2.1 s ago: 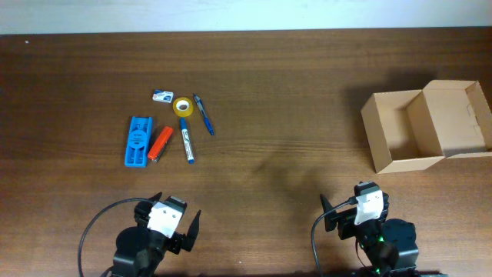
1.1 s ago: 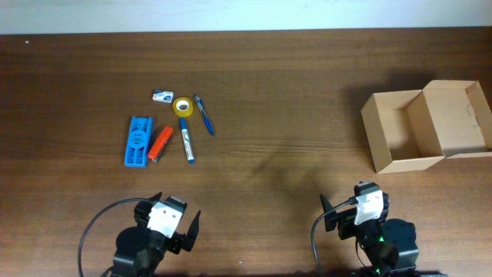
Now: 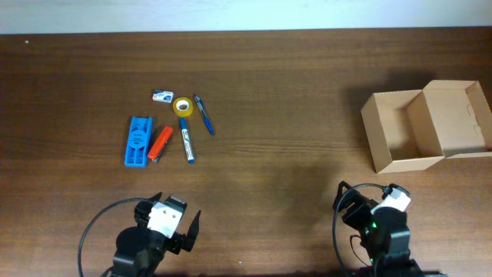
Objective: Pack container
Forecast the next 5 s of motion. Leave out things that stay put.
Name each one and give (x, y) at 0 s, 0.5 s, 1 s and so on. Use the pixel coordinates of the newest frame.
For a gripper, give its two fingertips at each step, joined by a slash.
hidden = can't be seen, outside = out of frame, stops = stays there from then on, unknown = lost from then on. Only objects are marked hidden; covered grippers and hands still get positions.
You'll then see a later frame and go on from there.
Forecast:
open cardboard box: (427, 125) (427, 126) (427, 126) (395, 117) (341, 102) (301, 99) (282, 113) (263, 128) (259, 134) stops
right gripper: (342, 182)/(373, 199) (356, 168)/(379, 178) (369, 154)/(385, 158) (348, 147)/(359, 147) (304, 146)/(311, 142) (279, 150)/(283, 144) (282, 162)/(285, 155) (285, 174)/(286, 166) (280, 194)/(290, 143) (286, 196)/(312, 156) (306, 214)/(340, 182)

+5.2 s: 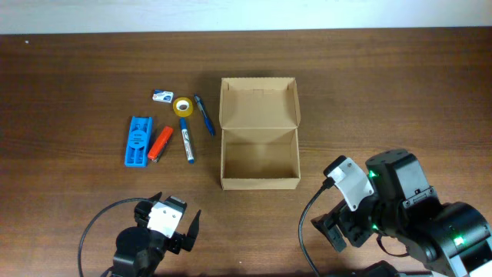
left gripper: (161, 193)/(200, 211) (161, 193)/(200, 211) (161, 193)/(200, 211) (161, 193)/(200, 211) (161, 193)/(200, 211) (161, 192)/(201, 208) (147, 181)/(191, 188) (119, 138)/(160, 142) (115, 136)/(148, 138) (120, 137)/(149, 139) (125, 139)/(149, 140)
right gripper: (314, 222)/(350, 192) (322, 211)/(361, 188) (325, 203)/(366, 182) (328, 195)/(369, 176) stops

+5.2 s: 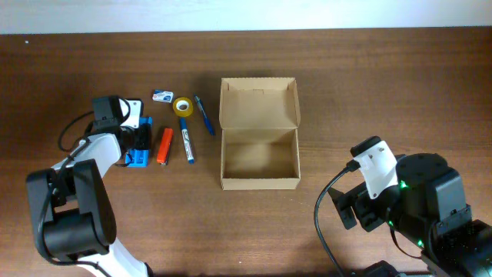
blue rectangular plastic eraser: (139, 142) (179, 133) (219, 124) (244, 125) (248, 140) (251, 155) (253, 166) stops
left gripper: (128, 139)/(150, 141) (169, 127)/(187, 136) (211, 115)/(224, 131) (238, 114)/(246, 134) (241, 130)/(247, 150) (245, 145)/(248, 165) (243, 150)/(246, 171) (233, 138)/(239, 163) (182, 109)/(199, 125) (153, 92)/(171, 102) (158, 90)/(167, 102)

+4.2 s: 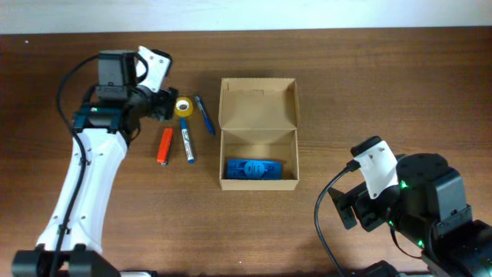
left gripper: (151, 92)/(174, 102) (155, 91)/(169, 102) (159, 90)/(165, 102) (164, 88)/(161, 102) (183, 75)/(184, 88) (202, 62)/(208, 73) (234, 85)/(244, 96) (269, 137)/(274, 150) (283, 155)/(284, 170) (284, 158)/(285, 174) (284, 158)/(285, 175)

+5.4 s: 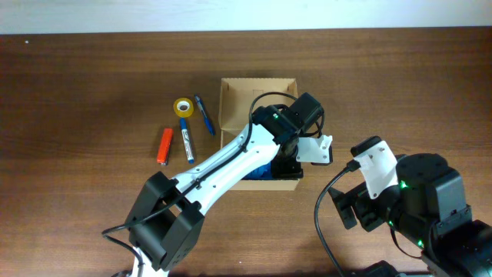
red stapler: (165, 146) (165, 146) (165, 146) (165, 146) (165, 146) (164, 146) (165, 139) (170, 129) hidden (254, 134) (247, 138)
left gripper: (284, 155)/(285, 178) (231, 129)/(244, 148) (181, 112)/(205, 125) (158, 129)/(182, 136) (153, 143)/(175, 147) (155, 145)/(172, 148) (159, 138)/(173, 141) (185, 120)/(197, 127) (224, 115)/(232, 127) (245, 126)/(248, 140) (245, 132)/(246, 146)

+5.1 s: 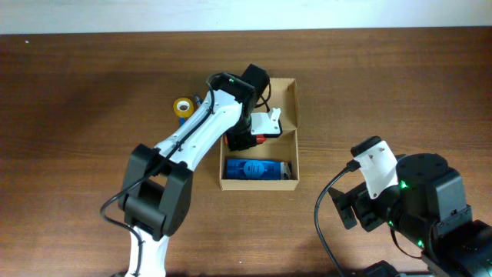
left gripper: (244, 133)/(245, 147) (235, 124)/(240, 139) (226, 115)/(234, 132) (218, 105)/(228, 124) (189, 100)/(205, 117) (172, 98)/(191, 113) (172, 100)/(190, 113) (173, 102)/(189, 114) (181, 101)/(195, 113) (221, 103)/(234, 116) (258, 120)/(268, 136)

